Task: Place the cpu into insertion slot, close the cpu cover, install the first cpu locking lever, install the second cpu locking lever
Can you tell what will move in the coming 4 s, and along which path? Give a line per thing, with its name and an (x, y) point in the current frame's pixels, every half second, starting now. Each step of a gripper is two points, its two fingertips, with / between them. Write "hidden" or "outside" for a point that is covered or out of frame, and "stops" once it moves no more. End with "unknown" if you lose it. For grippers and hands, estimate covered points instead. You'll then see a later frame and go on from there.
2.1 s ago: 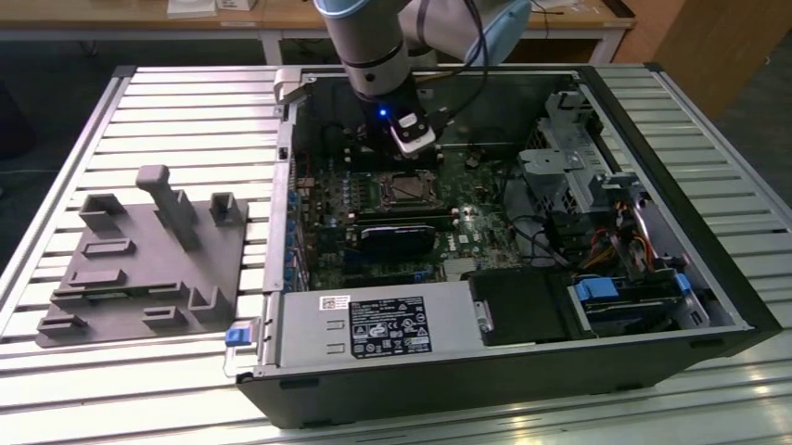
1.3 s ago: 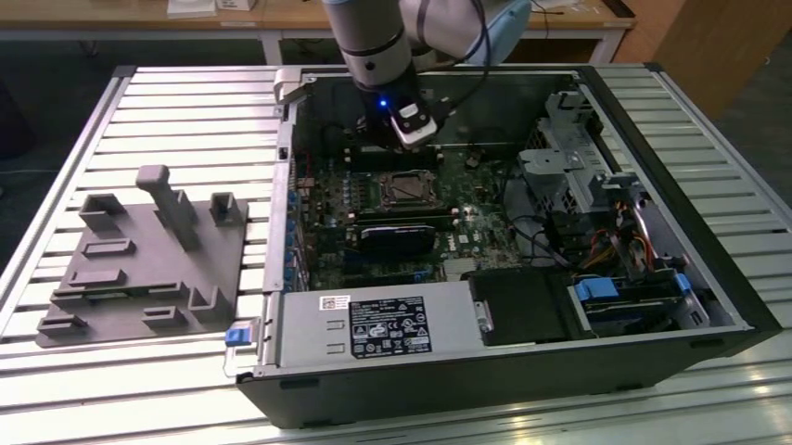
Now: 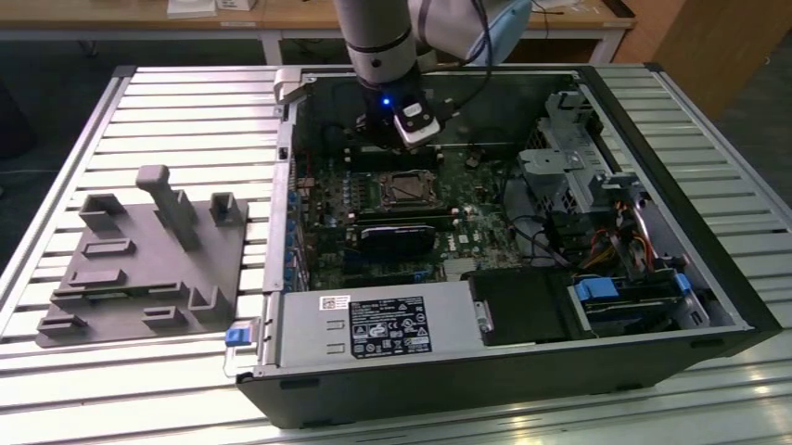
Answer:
gripper: (408, 167)/(408, 167) (409, 170)/(408, 170) (409, 173)/(408, 173) (410, 178)/(409, 178) (411, 184)/(410, 184) (412, 189)/(412, 189) stops

